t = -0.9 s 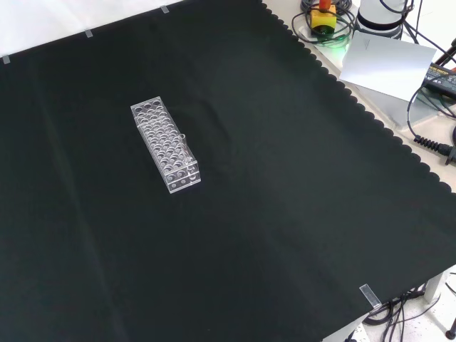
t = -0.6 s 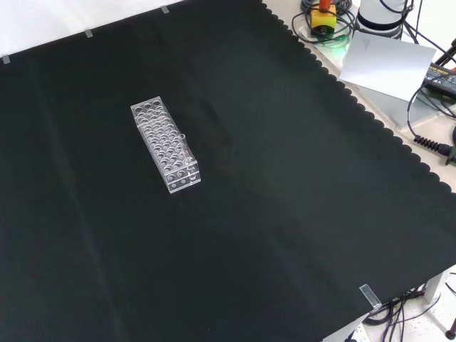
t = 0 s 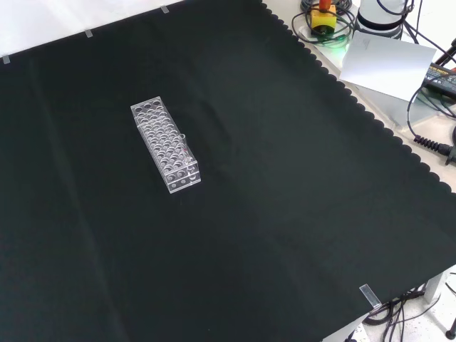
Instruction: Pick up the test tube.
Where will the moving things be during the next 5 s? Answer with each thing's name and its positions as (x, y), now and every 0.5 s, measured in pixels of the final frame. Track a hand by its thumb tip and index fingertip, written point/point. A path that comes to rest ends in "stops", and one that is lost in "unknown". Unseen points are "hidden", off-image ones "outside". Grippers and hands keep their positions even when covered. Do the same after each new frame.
white robot hand: outside outside outside outside outside (200, 103)/(138, 105) (201, 117)/(143, 122) (202, 131)/(148, 138) (204, 135)/(153, 143) (205, 139)/(157, 147) (205, 143)/(160, 151)

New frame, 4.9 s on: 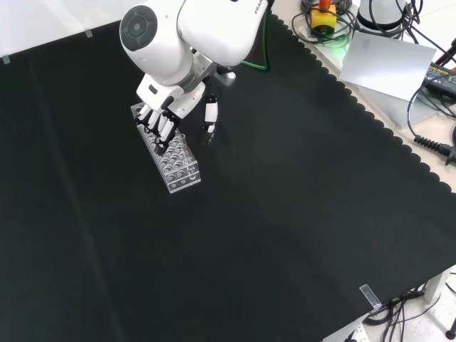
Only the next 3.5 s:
clear glass test tube: (187, 157) (187, 157) (187, 157) (186, 157) (185, 157) (185, 155) (183, 149) (180, 143)
white robot hand: (207, 143)/(160, 151) (199, 145)/(157, 152) (196, 145)/(165, 147) (195, 146)/(169, 146) (195, 147)/(172, 145) (194, 144)/(174, 143) (191, 139)/(171, 138) (187, 133)/(167, 134)

